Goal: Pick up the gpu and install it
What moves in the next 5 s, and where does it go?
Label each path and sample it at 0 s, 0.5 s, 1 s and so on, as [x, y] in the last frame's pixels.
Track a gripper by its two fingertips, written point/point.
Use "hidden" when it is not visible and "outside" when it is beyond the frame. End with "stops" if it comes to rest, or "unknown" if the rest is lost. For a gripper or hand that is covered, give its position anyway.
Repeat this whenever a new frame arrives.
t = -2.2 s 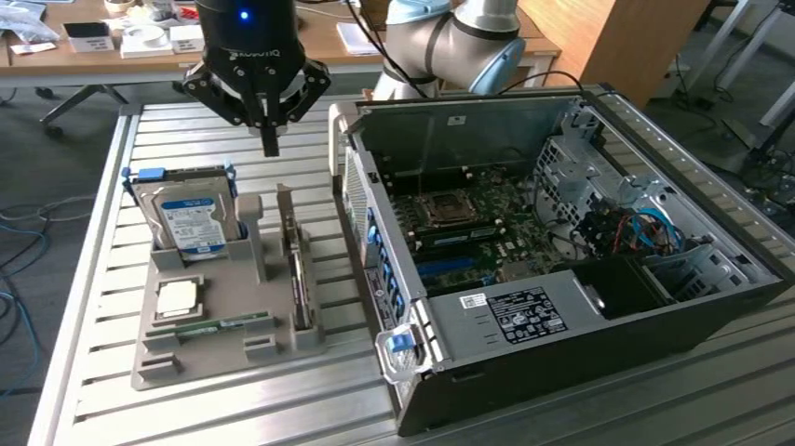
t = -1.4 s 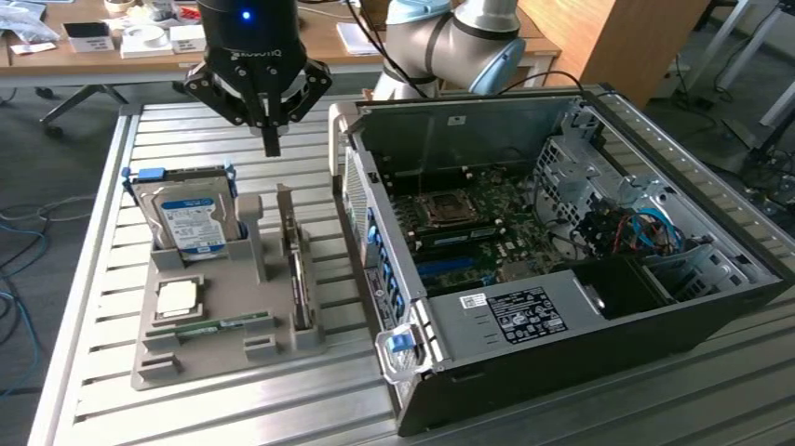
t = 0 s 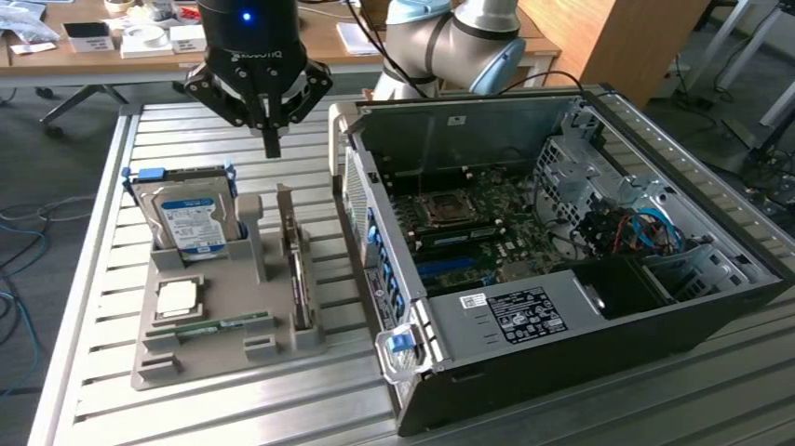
gripper: [273, 151]/[272, 151] [273, 151]/[272, 151] [273, 152]/[272, 152] [274, 153]/[273, 153] [274, 157]/[274, 157] [276, 164]/[275, 164] [277, 170]/[276, 170] [278, 177]/[277, 177] [277, 181]/[277, 182] [276, 188]/[275, 188] [275, 193]/[275, 193]

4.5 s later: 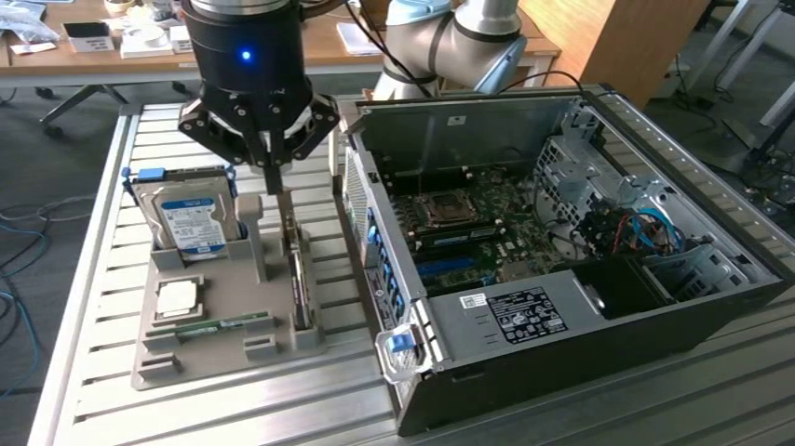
gripper: [276, 188]/[275, 188] [275, 193]/[275, 193] [276, 194]/[275, 194] [276, 194]/[275, 195] [276, 194]/[275, 195] [279, 194]/[272, 195] [289, 193]/[262, 196] [292, 192]/[258, 196] [292, 195]/[259, 198] stops

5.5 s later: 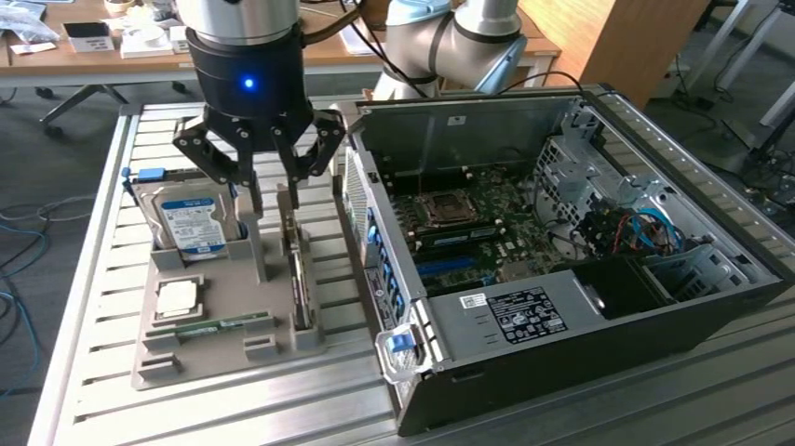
gripper: [293, 203]/[260, 206] [294, 209]/[262, 212] [295, 213]/[263, 217] [295, 218]/[264, 222] stops

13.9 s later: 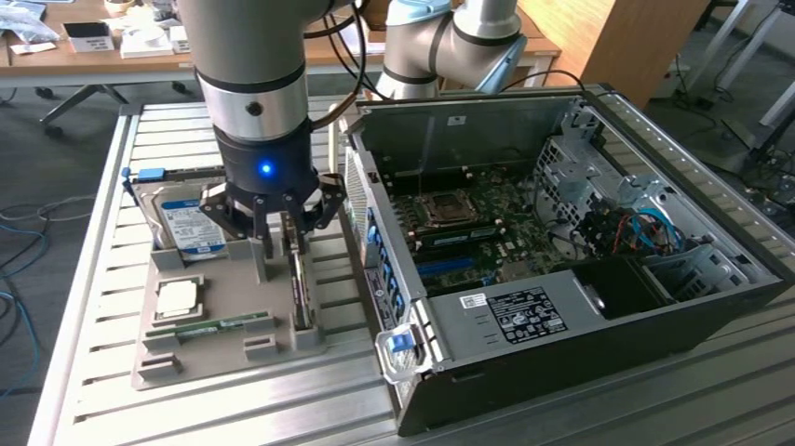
gripper: [302, 247]/[272, 251] [302, 247]/[272, 251] [302, 248]/[273, 251] [302, 251]/[273, 255] [302, 254]/[274, 258] [302, 255]/[274, 259] [303, 256]/[274, 260] [303, 258]/[275, 261] [303, 259]/[275, 263] [303, 262]/[276, 266] [304, 265]/[276, 269]

